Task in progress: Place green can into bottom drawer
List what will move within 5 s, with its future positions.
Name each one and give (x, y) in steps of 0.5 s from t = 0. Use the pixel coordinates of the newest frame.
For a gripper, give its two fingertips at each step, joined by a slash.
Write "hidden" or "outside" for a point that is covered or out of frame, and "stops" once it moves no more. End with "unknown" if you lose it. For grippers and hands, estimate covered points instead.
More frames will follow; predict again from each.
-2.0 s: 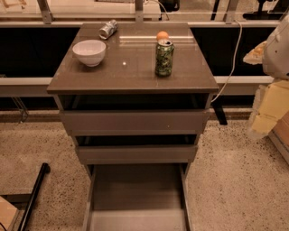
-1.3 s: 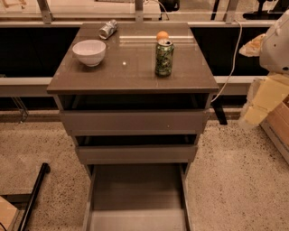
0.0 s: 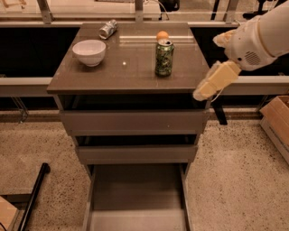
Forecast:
green can: (164, 58) (164, 58) (164, 58) (164, 58) (164, 58) (165, 58) (168, 57) (173, 56) (178, 56) (166, 80) (154, 104)
robot gripper: (196, 97)/(214, 40) (178, 86)/(201, 42) (168, 77)/(192, 41) (163, 73)/(189, 41) (157, 69)/(181, 41) (155, 64)/(174, 42) (158, 59)/(168, 46) (163, 59)/(173, 44) (167, 62)/(177, 42) (154, 88)/(166, 63) (144, 113)/(154, 88)

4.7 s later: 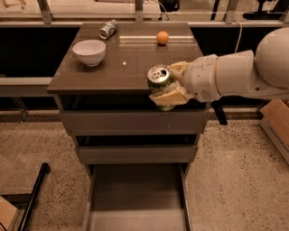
green can: (162, 88) (151, 111) (147, 120) (140, 133) (133, 152) (128, 169) (128, 176) (125, 184) (125, 194) (128, 202) (129, 203)
robot gripper: (150, 97)/(162, 71) (140, 121)/(149, 97) (137, 130)/(146, 106) (129, 142)/(138, 118) (123, 161)/(132, 138) (119, 178)/(128, 156) (119, 185)/(128, 164) (117, 192)/(125, 173) (117, 203)/(124, 184) (121, 211)/(127, 193) (123, 212)/(129, 194)

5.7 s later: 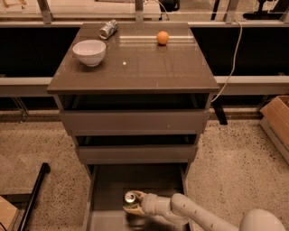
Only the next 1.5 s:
green can: (131, 200) (129, 206) (128, 210) (127, 213)
robot gripper: (124, 208)/(131, 192) (121, 213)/(129, 198) (120, 221)/(130, 196) (121, 226)/(133, 192)

